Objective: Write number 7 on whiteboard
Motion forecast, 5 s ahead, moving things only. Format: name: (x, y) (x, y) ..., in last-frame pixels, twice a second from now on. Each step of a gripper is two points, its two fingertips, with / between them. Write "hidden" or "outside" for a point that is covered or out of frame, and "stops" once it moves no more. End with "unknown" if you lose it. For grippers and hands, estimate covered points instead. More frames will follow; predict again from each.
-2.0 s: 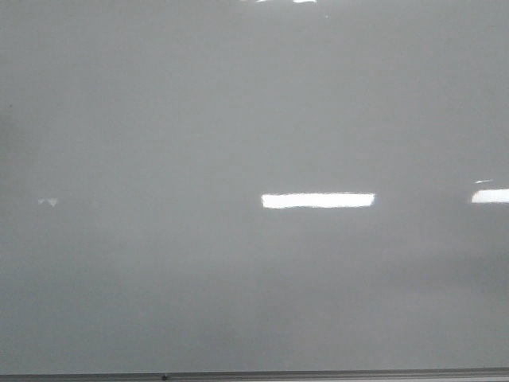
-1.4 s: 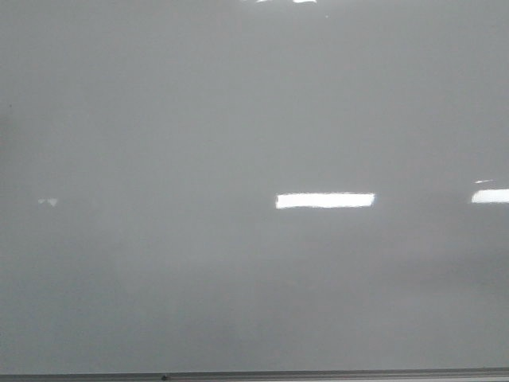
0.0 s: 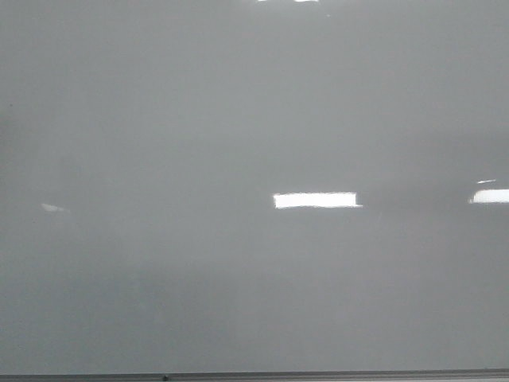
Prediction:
whiteboard marker with taped red piece: hidden hidden hidden hidden hidden hidden hidden hidden (119, 30) (138, 28) (169, 30)
robot's left gripper: outside outside outside outside outside outside outside (69, 112)/(74, 120) (138, 97)/(135, 114) (137, 80)/(134, 97) (138, 31)/(134, 66)

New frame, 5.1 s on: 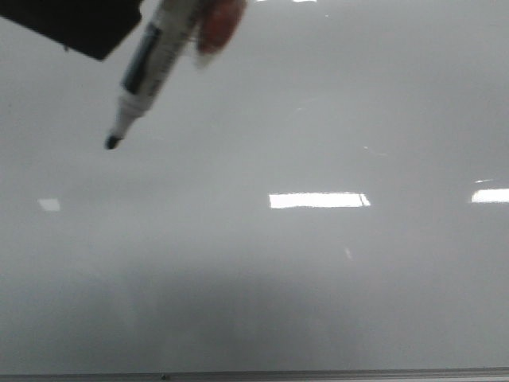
whiteboard marker with taped red piece: (175, 30) (280, 27) (203, 45) (183, 84) (217, 96) (247, 146) (180, 179) (37, 111) (11, 111) (8, 108) (33, 99)
robot's left gripper: outside/(118, 7) outside outside outside outside outside outside outside outside outside outside
robot's right gripper: outside outside (192, 18)/(211, 20) (160, 79)/(177, 79) (223, 60)/(239, 60) (247, 159)/(263, 157) (162, 155)/(179, 146) outside outside outside outside

